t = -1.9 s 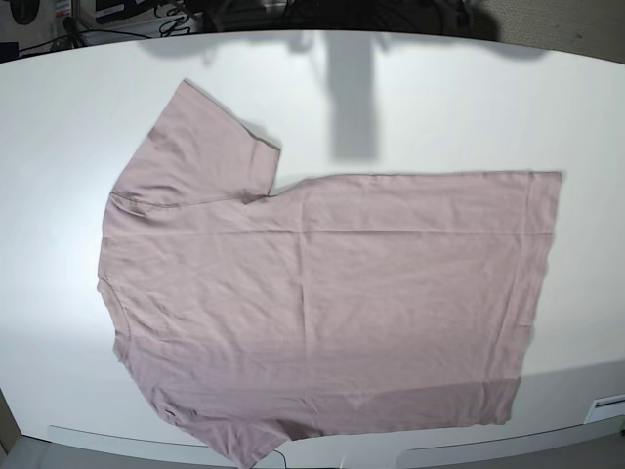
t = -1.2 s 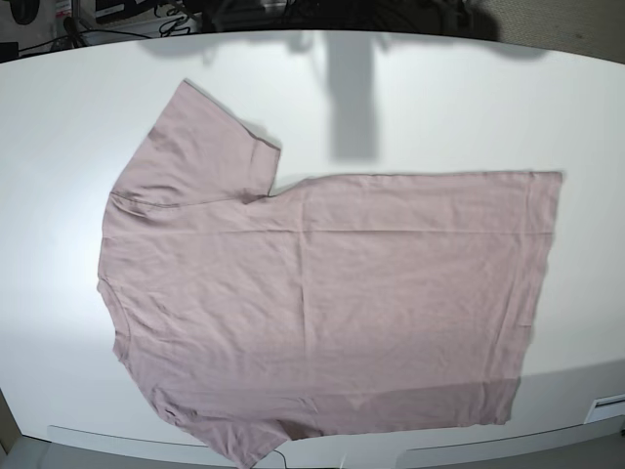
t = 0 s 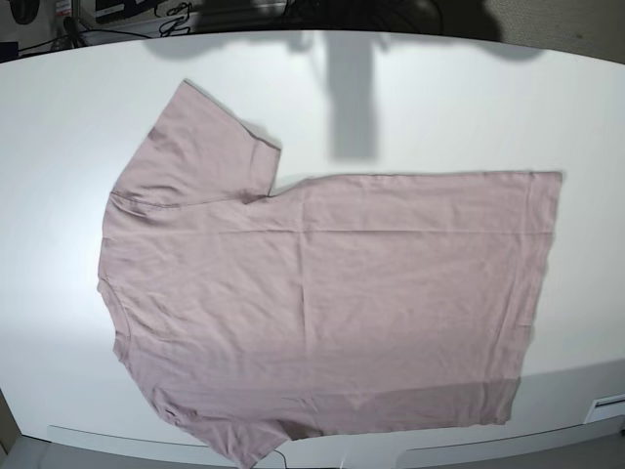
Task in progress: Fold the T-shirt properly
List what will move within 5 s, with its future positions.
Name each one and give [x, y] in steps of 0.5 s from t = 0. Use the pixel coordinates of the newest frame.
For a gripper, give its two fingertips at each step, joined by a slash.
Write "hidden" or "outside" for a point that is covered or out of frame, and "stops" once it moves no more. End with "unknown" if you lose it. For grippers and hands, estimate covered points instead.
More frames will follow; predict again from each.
robot's left gripper: outside [521, 12]/[506, 7] [504, 70]/[490, 57] [523, 150]/[509, 127] [520, 168]/[510, 145] [526, 187]/[516, 166] [528, 182]/[520, 164] [519, 157]/[519, 156] stops
robot's right gripper: outside outside [154, 50]/[139, 63] [148, 56]/[133, 69] [153, 51]/[132, 69] [153, 51]/[132, 68] [153, 51]/[132, 68] [156, 55]/[134, 73] [127, 89]/[106, 119] [141, 94]/[130, 122] [161, 113]/[151, 141]

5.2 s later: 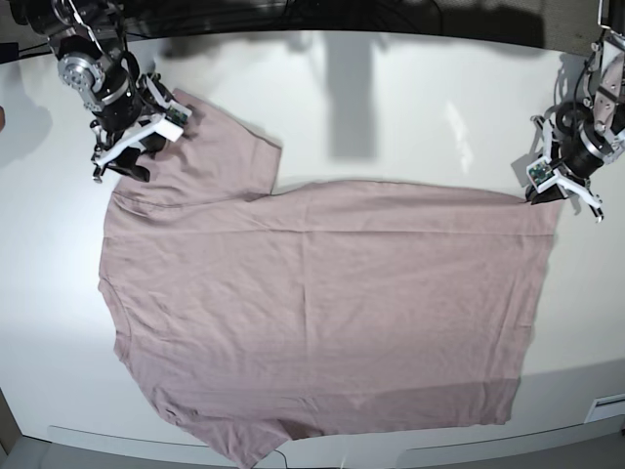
pink T-shirt: [311, 288] [312, 290] [311, 290] [314, 259] [317, 227] [316, 224] [315, 245] [317, 258] [317, 265] [317, 269] [316, 270]
robot's left gripper: [518, 159]/[517, 158] [518, 159]/[517, 158] [517, 160]/[516, 159] [531, 115]/[531, 114] [546, 82]/[545, 81] [560, 133]/[559, 132] [567, 186]/[566, 185] [546, 208]/[545, 207] [549, 238]/[548, 237] [550, 238]/[550, 237] [586, 244]/[567, 232]
robot's right gripper: [171, 119]/[162, 147] [182, 126]/[176, 151] [150, 136]/[150, 137] [154, 91]/[153, 92] [137, 44]/[136, 45] [131, 121]/[131, 122] [129, 180]/[128, 181] [145, 218]/[144, 219] [165, 245]/[164, 245] [168, 256]/[167, 256] [168, 262]/[146, 276]

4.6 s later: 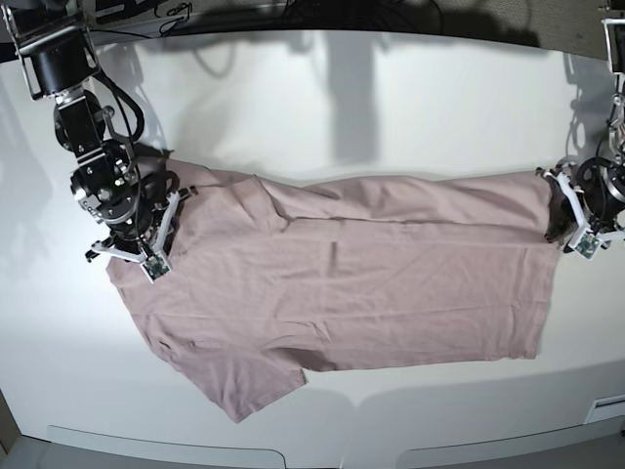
pink T-shirt: [316, 270] [316, 270] [316, 270] [316, 261] [314, 251] [303, 213] [293, 183] [291, 173] stops
robot's left gripper: [556, 243]/[544, 232] [596, 250]/[577, 241] [533, 228]/[533, 228] [525, 210]/[525, 210] [519, 166]/[519, 166] [514, 119]/[513, 119] [531, 63]/[531, 62] [524, 48]/[524, 48] [565, 138]/[565, 138] [571, 223]/[553, 218] [528, 260]/[512, 256]
robot's right gripper: [171, 255]/[164, 259] [169, 266]/[146, 278] [181, 277]/[181, 277] [189, 229]/[189, 229] [172, 178]/[172, 179] [142, 134]/[142, 134] [140, 98]/[140, 98] [141, 90]/[141, 90] [118, 174]/[118, 174] [128, 207]/[111, 214] [131, 198]/[111, 207]

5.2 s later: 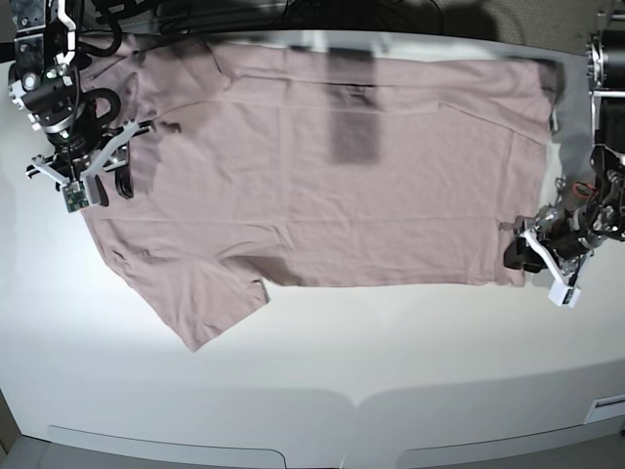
robot's left gripper: [514, 263]/[499, 258] [517, 275]/[500, 270] [498, 268]/[483, 264] [493, 264]/[492, 264] [486, 265]/[486, 265] [480, 265]/[479, 265] [480, 265]/[479, 265] [480, 263]/[479, 263] [480, 264]/[479, 264] [471, 263]/[470, 263] [466, 263]/[465, 263]
robot's right gripper: [131, 197]/[111, 206] [131, 195]/[110, 203] [131, 195]/[110, 203] [129, 221]/[108, 229] [145, 268]/[125, 273] [140, 308]/[120, 309] [148, 280]/[128, 285] [156, 275]/[156, 275] [158, 289]/[135, 296] [144, 303]/[122, 310] [142, 273]/[120, 277]

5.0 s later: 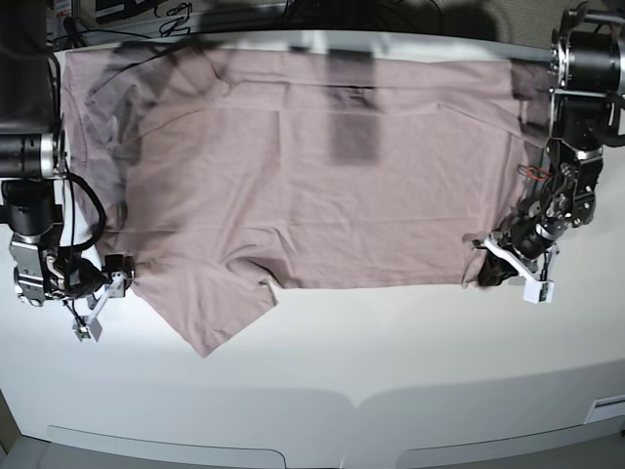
pink T-shirt: [290, 175] [289, 175] [289, 175] [280, 186] [285, 156] [295, 140] [289, 120] stops
robot's left gripper: [466, 263]/[465, 263] [463, 264]/[462, 264] [469, 273]/[468, 273] [485, 282]/[484, 282] [531, 255]/[530, 255] [550, 229]/[549, 229] [536, 166]/[535, 166] [539, 147]/[538, 146] [580, 173]/[549, 167] [572, 173]/[541, 167] [572, 173]/[540, 167]
robot's right gripper: [142, 273]/[120, 277] [137, 266]/[127, 267] [137, 285]/[135, 286] [97, 307]/[96, 307] [96, 255]/[95, 255] [70, 203]/[68, 204] [59, 149]/[58, 149] [76, 127]/[68, 128] [79, 178]/[61, 180] [159, 193]/[137, 203] [140, 222]/[119, 224]

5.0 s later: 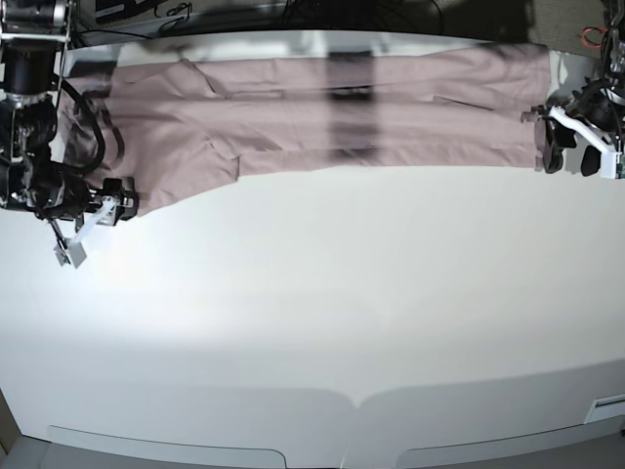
robot's left gripper: [572, 173]/[540, 167] [563, 167]/[531, 161] [563, 167]/[531, 161] [563, 167]/[531, 162] [563, 168]/[531, 163] [564, 170]/[532, 165] [565, 173]/[532, 168] [570, 157]/[538, 152] [575, 110]/[550, 106] [563, 117]/[544, 119] [550, 99]/[534, 100]
robot's right gripper: [140, 222]/[119, 224] [158, 218]/[139, 222] [169, 215]/[160, 218] [172, 217]/[172, 217] [213, 155]/[213, 155] [232, 111]/[231, 111] [250, 113]/[232, 129] [222, 163]/[200, 183] [180, 176]/[157, 193] stops

